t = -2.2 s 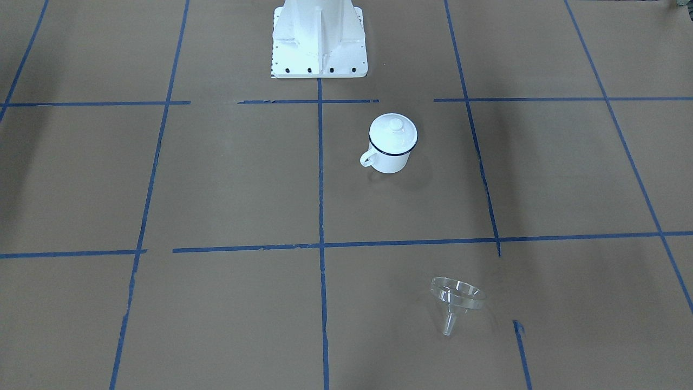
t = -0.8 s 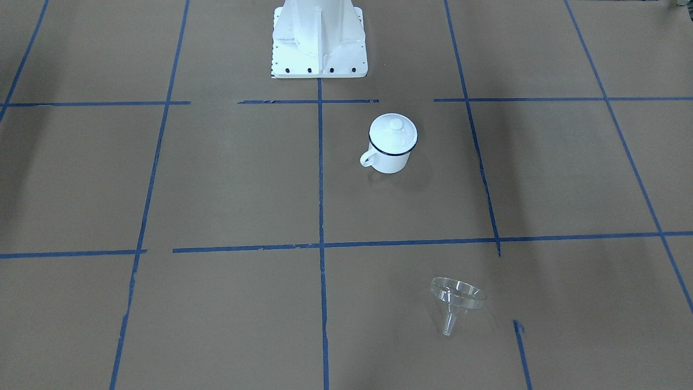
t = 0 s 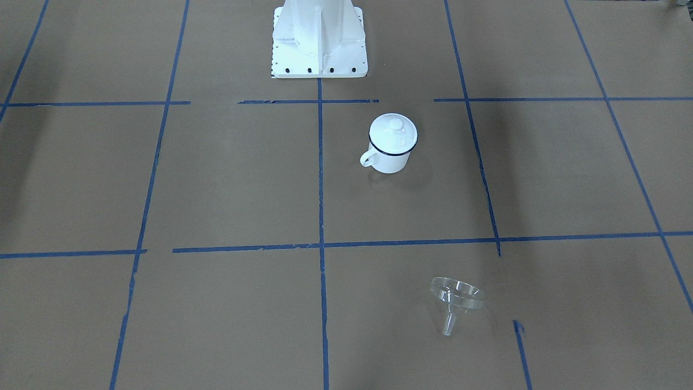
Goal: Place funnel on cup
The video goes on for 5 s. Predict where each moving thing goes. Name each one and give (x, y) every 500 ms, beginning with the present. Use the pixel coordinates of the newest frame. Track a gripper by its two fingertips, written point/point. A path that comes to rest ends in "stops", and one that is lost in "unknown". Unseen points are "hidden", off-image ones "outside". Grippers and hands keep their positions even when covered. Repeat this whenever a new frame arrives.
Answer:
white round lid: (393, 132) (393, 132) (393, 132) (393, 132) (393, 132) (393, 132) (393, 132) (393, 132) (393, 131) (394, 129) (411, 123)
robot's left gripper: outside (646, 168)/(604, 165) (513, 164)/(473, 163) (449, 142)/(409, 144) (427, 132)/(389, 134) (413, 130)/(389, 132) (410, 127)/(386, 129) (408, 127)/(387, 128) (404, 127)/(390, 128) (405, 119)/(390, 120) (419, 105)/(404, 106)

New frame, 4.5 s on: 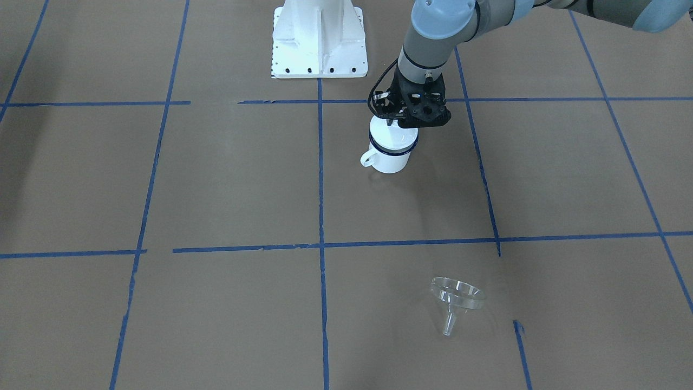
white round lid: (393, 129) (410, 124) (427, 118) (442, 116) (446, 129) (449, 140) (449, 145) stops
robot's left gripper: (405, 119)/(390, 120) (419, 105)/(403, 106) (437, 104)/(422, 106) (455, 107)/(440, 108) (462, 124)/(449, 125) (458, 138)/(445, 140) (458, 141)/(445, 143) (458, 142)/(445, 144) (467, 139)/(437, 143) (483, 144)/(448, 151) (504, 172)/(480, 188)

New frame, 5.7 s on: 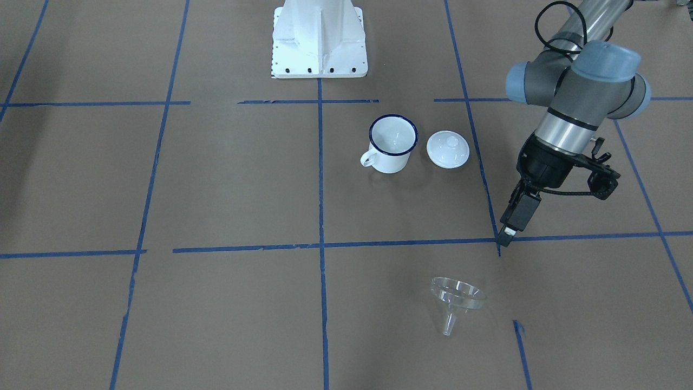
clear funnel: (456, 299) (456, 299) (456, 299) (456, 299) (456, 299) (457, 299) (459, 299) (448, 267) (428, 208) (411, 159) (403, 129)
robot's left gripper: (503, 243)/(502, 263) (491, 264)/(495, 286) (481, 273)/(484, 295) (473, 282)/(476, 304) (467, 291)/(469, 311) (466, 301)/(467, 309) (466, 305)/(466, 306) (458, 290)/(458, 290) (431, 219)/(431, 220) (399, 164)/(398, 165) (388, 136)/(387, 137)

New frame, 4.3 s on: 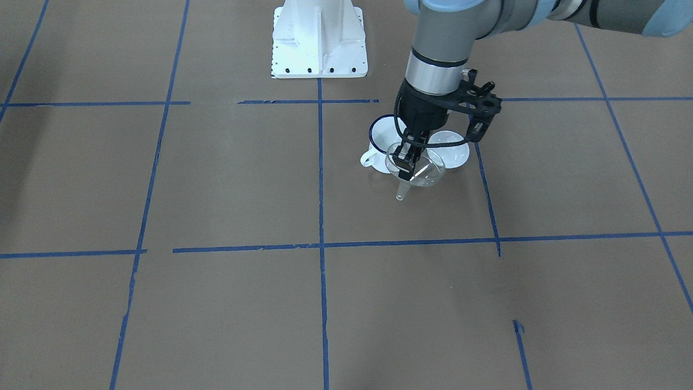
clear funnel: (414, 168) (406, 138) (400, 119) (397, 124) (395, 128) stops
robot's left gripper: (406, 179)/(406, 180) (390, 142)/(389, 143) (382, 127)/(381, 128) (379, 126)/(378, 127) (379, 139)/(378, 140) (380, 140)/(376, 143) (387, 130)/(367, 147) (432, 140)/(401, 155) (578, 161)/(529, 170) outside outside

